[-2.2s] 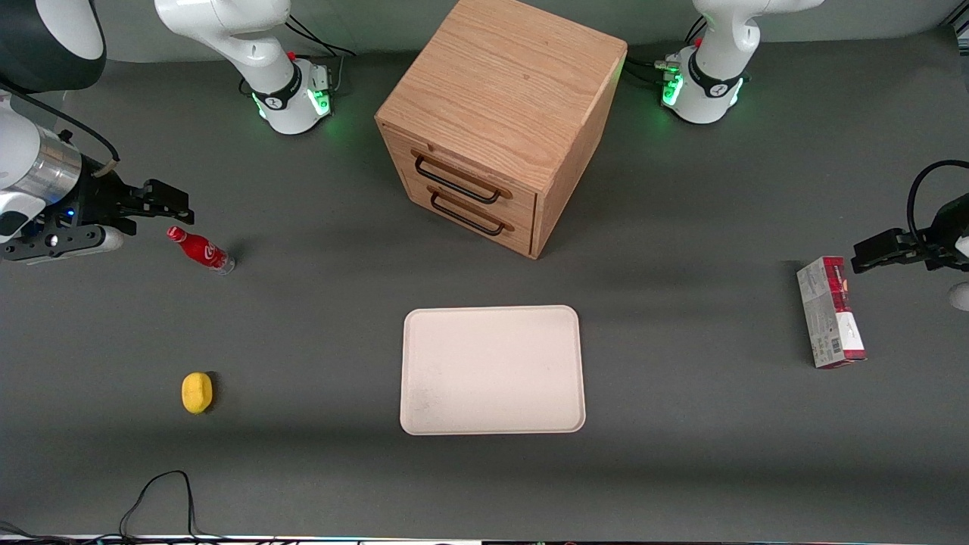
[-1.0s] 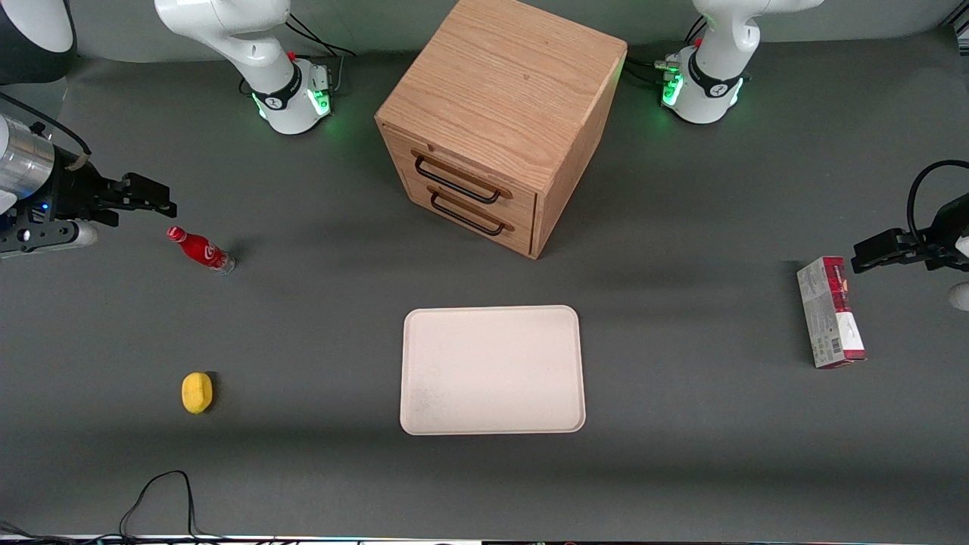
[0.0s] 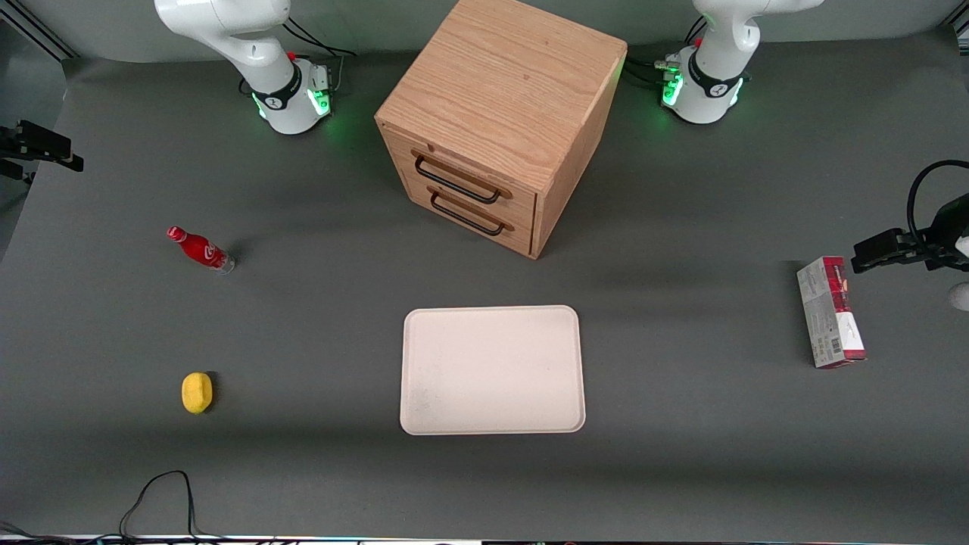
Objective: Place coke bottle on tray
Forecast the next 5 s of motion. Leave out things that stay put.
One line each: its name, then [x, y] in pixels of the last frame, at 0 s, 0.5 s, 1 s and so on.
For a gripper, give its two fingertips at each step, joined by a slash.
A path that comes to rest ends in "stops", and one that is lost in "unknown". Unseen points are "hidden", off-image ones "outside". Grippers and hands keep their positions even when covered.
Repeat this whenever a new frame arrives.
gripper: [25, 174]/[81, 167] [87, 196]/[135, 189] [127, 213]/[170, 206] [150, 220]/[191, 214] [155, 226]/[195, 220] [156, 229]/[196, 223] [158, 229]/[197, 223] [174, 230]/[189, 227] [179, 228]/[180, 228] [174, 229]/[187, 227] [132, 228]/[175, 218]

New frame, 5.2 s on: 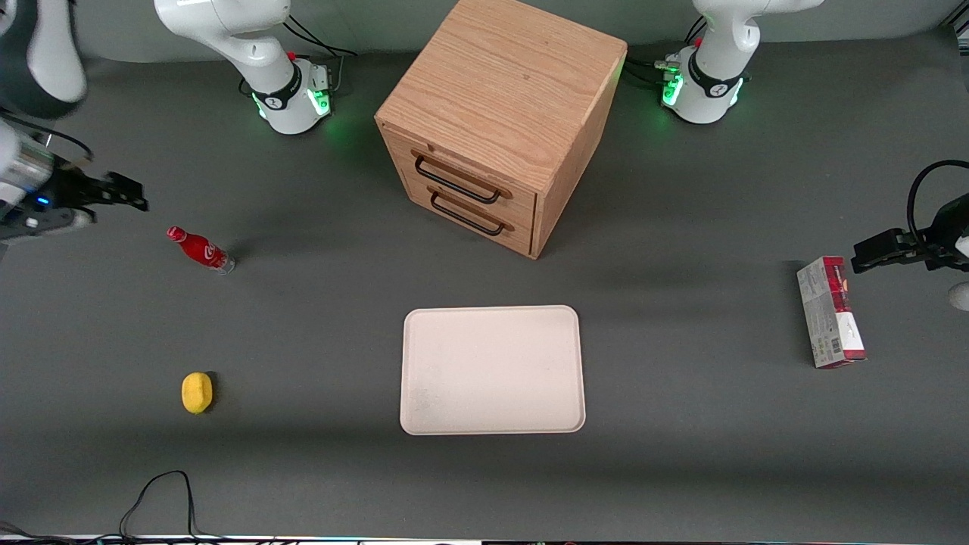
red coke bottle: [203, 251] [203, 251] [203, 251] [203, 251] [203, 251] [203, 251] [193, 249] [180, 247] [206, 268] [252, 298] [370, 359]
gripper: [95, 217]/[143, 207] [33, 200]/[91, 187] [111, 243]/[156, 234] [146, 235]/[186, 226] [157, 234]/[195, 225] [167, 235]/[190, 230] [172, 235]/[185, 232] [148, 230]/[162, 227] [93, 218]/[111, 214] [227, 284]/[245, 284] [349, 346]/[364, 349]

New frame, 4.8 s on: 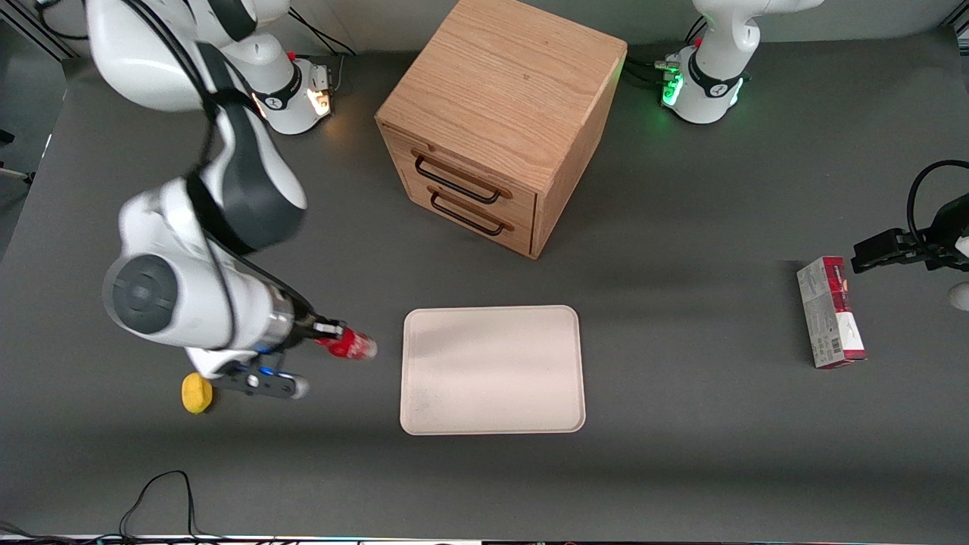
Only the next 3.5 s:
red coke bottle: [345, 344] [397, 380] [410, 388] stops
gripper: [322, 330]/[339, 332] [384, 365]/[398, 369] [393, 370]/[407, 374] [386, 368]/[420, 377] [379, 366]/[424, 378] [320, 340]/[370, 350] [179, 262]/[230, 258] [152, 214]/[204, 207]

